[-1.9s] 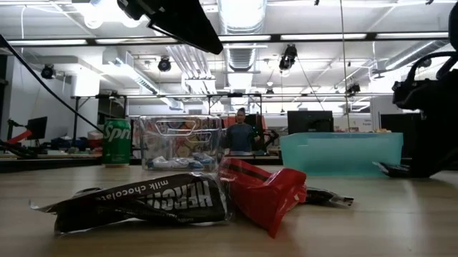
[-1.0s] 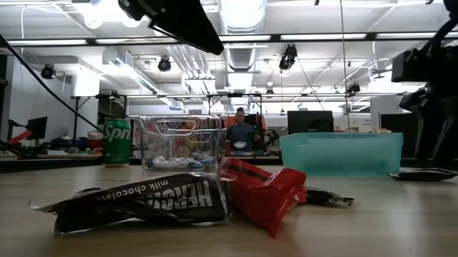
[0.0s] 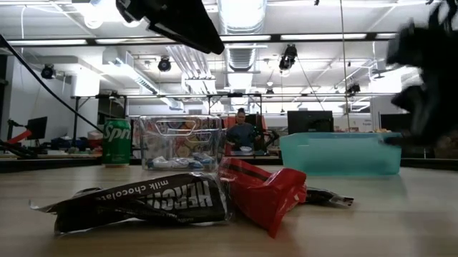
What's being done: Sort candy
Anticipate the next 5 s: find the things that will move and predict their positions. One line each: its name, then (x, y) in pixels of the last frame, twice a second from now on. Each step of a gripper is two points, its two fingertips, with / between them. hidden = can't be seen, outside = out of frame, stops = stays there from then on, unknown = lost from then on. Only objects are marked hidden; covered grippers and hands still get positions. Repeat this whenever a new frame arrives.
small dark candy bar 1: (415, 141) (341, 94) (328, 119) hidden hidden hidden hidden hidden hidden hidden hidden
small dark candy bar 2: hidden hidden hidden hidden hidden hidden hidden hidden hidden (240, 122) (240, 65)
robot's left gripper: (209, 49)/(218, 50) (209, 51)/(220, 46) (205, 46)/(217, 40) (206, 46)/(217, 40) (237, 62)/(254, 57) (241, 132)/(266, 132) (248, 161)/(273, 164) (250, 174)/(270, 177) (236, 166)/(238, 166) (225, 115)/(225, 115) (226, 43)/(226, 43)
robot's right gripper: (422, 144)/(421, 144) (338, 93)/(338, 93) (337, 121)/(337, 120) (334, 120)/(336, 119) (325, 111)/(330, 113) (320, 105)/(324, 107) (318, 105)/(323, 107) (329, 118)/(334, 120) (326, 116)/(331, 118) (318, 105)/(318, 108) (288, 39)/(284, 50)

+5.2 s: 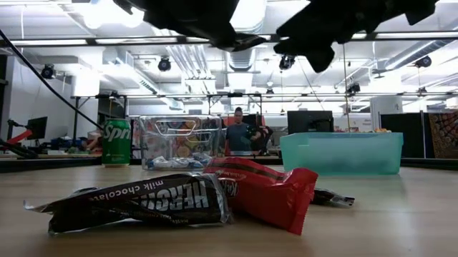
small dark candy bar 2: (240, 42) (238, 38) (236, 40) (235, 43) (274, 81) (313, 119) hidden hidden hidden hidden hidden
robot's left gripper: (229, 36)/(229, 36) (231, 31)/(231, 31) (232, 31)/(232, 31) (232, 32)/(232, 32) (225, 34)/(235, 35) (221, 36)/(238, 36) (230, 39)/(244, 35) (55, 107)/(50, 101) outside outside outside
robot's right gripper: (278, 36)/(276, 49) (251, 26)/(250, 43) (243, 30)/(243, 38) (243, 35)/(243, 36) (254, 46)/(254, 46) (331, 107)/(332, 107) (335, 116)/(341, 115) (323, 106)/(331, 106) (321, 105)/(328, 106) (318, 103)/(325, 104) (317, 103)/(325, 104)

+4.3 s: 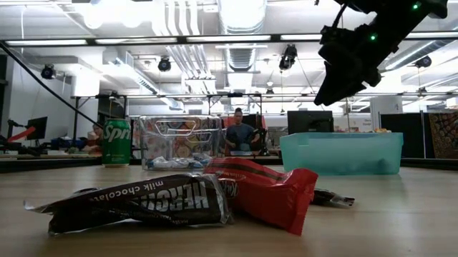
red wrapped candy: hidden hidden hidden (141, 3) (232, 5) (259, 10) (270, 16) (277, 50) (300, 104) hidden hidden
robot's left gripper: outside outside (33, 39)/(33, 39) outside outside outside outside outside (214, 19)/(227, 11) (214, 20)/(226, 11) (211, 31)/(223, 22)
robot's right gripper: (318, 103)/(325, 104) (318, 103)/(325, 104) (314, 100)/(321, 102) (293, 40)/(285, 53) outside/(268, 5) outside outside (262, 46)/(261, 47) (295, 104)/(295, 104) (303, 124)/(306, 124) (300, 121)/(305, 121)

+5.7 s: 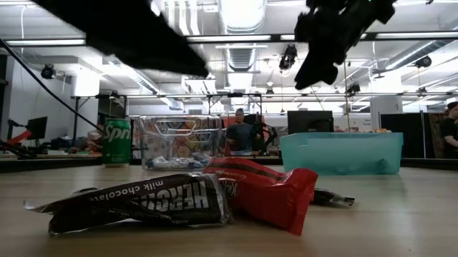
small dark candy bar 3: hidden hidden hidden hidden hidden (229, 83) (230, 132) (230, 182) stops
robot's left gripper: (207, 71)/(206, 64) (156, 118)/(132, 115) (163, 154)/(136, 163) (176, 188)/(148, 201) (158, 195)/(157, 196) (208, 97)/(208, 97) (244, 54)/(244, 54) (230, 96)/(230, 96) (200, 90)/(200, 90) (184, 44)/(184, 44) (184, 34)/(184, 34)
robot's right gripper: (298, 82)/(298, 88) (322, 55)/(317, 65) (346, 41)/(338, 57) (358, 32)/(348, 49) (354, 39)/(344, 55) (299, 65)/(295, 76) (257, 61)/(259, 70) (267, 84)/(265, 91) (253, 144)/(251, 143) (246, 178)/(245, 173) (248, 196)/(247, 192)

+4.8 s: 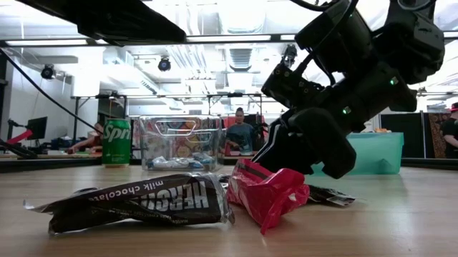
small dark candy bar 3: (230, 182) (232, 178) (242, 124) (301, 87) (362, 116) hidden hidden hidden hidden hidden hidden
Hershey's milk chocolate bar: (136, 203) (136, 203) (136, 203) (136, 203) (136, 203) (136, 203) (136, 203) (136, 203) (145, 201) (167, 157) (194, 85)
robot's left gripper: (183, 36)/(183, 36) (184, 33)/(184, 33) (185, 31)/(185, 31) (186, 31)/(186, 31) (189, 35)/(189, 35) (192, 38)/(192, 38) (177, 37)/(175, 32) (168, 109)/(148, 94) (141, 206)/(110, 216) (118, 211)/(113, 213) (160, 99)/(158, 99)
robot's right gripper: (247, 192)/(246, 186) (247, 194)/(247, 193) (244, 124)/(244, 124) (300, 84)/(300, 84) (363, 111)/(363, 111) (351, 124)/(352, 123) (344, 110)/(345, 112) (342, 102)/(343, 106) (343, 100)/(344, 105) (345, 97)/(344, 103) (338, 85)/(335, 95)

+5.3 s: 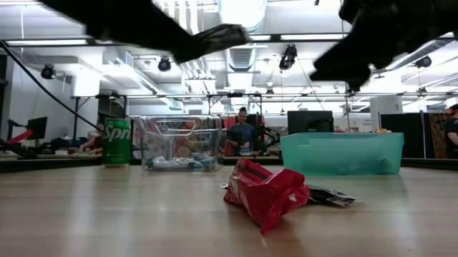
Hershey's milk chocolate bar: (210, 42) (233, 51) (242, 54) (250, 63) (293, 108) (342, 126) hidden hidden hidden hidden hidden
robot's left gripper: (198, 49)/(199, 49) (232, 57)/(233, 57) (233, 59)/(234, 59) (231, 59)/(236, 59) (227, 63)/(236, 63) (229, 64)/(237, 63) (238, 65)/(243, 61) (238, 66)/(244, 60) (232, 41)/(233, 40) (235, 41)/(237, 40) (235, 42)/(237, 40)
robot's right gripper: (317, 68)/(313, 78) (275, 49)/(272, 62) (255, 50)/(254, 63) (255, 57)/(255, 57) (303, 97)/(303, 98) (351, 125)/(351, 125) (345, 129)/(351, 130) (339, 102)/(346, 106) (406, 48)/(407, 70) outside outside

